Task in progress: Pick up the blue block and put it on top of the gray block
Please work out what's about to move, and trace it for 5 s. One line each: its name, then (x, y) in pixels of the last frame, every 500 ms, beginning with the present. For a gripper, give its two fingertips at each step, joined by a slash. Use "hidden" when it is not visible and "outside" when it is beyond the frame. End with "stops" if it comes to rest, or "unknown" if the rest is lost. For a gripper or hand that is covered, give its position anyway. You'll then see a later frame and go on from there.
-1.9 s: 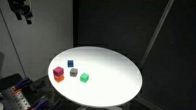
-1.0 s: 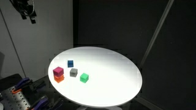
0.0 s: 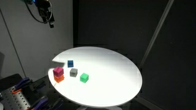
gripper: (52, 28)/(46, 24) (57, 32)/(51, 28) (61, 37)/(55, 33) (65, 43)/(58, 40) (65, 44)/(59, 40) (66, 44)/(59, 41) (69, 46)/(62, 42) (72, 48)/(65, 44) (74, 50)/(69, 47) (74, 54)/(70, 50) (73, 56)/(70, 53)

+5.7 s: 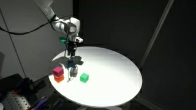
gripper: (71, 59)/(69, 56) (71, 61)/(69, 58) (71, 62)/(69, 58) (71, 62)/(69, 58) (71, 62)/(69, 58) (72, 62)/(70, 59) (72, 63)/(70, 60) stops

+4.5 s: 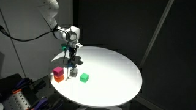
blue block: (70, 64) (70, 64) (71, 64) (71, 62) (70, 58) (68, 55) (68, 55) (71, 57) (73, 58) (74, 61) (75, 63)
gripper: (72, 64)/(71, 61) (72, 64)/(71, 61) (72, 64)/(71, 62) (72, 61)/(71, 59) (72, 57)/(70, 55) (70, 54)/(68, 53) (70, 54)/(67, 53) (74, 56)/(70, 55) (76, 57)/(72, 56) (78, 60)/(73, 59) (79, 62)/(74, 61)

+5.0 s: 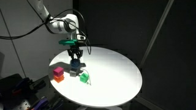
blue block: (75, 63) (74, 65) (74, 66) (73, 66) stops
gripper: (79, 62)/(74, 61) (78, 63)/(73, 63) (77, 64)/(72, 64) (77, 65)/(72, 64) (77, 65)/(72, 65) (77, 65)/(72, 65) (77, 65)/(71, 65) (79, 64)/(70, 64) (76, 63)/(68, 61) (71, 60)/(66, 57) (68, 55)/(63, 52)

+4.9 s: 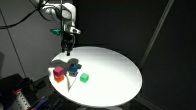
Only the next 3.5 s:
gripper: (68, 56)/(64, 53) (68, 50)/(62, 48) (67, 46)/(61, 43) (66, 43)/(61, 40) (64, 41)/(58, 38) (61, 38)/(55, 36) (60, 35)/(55, 32) (60, 35)/(55, 33)

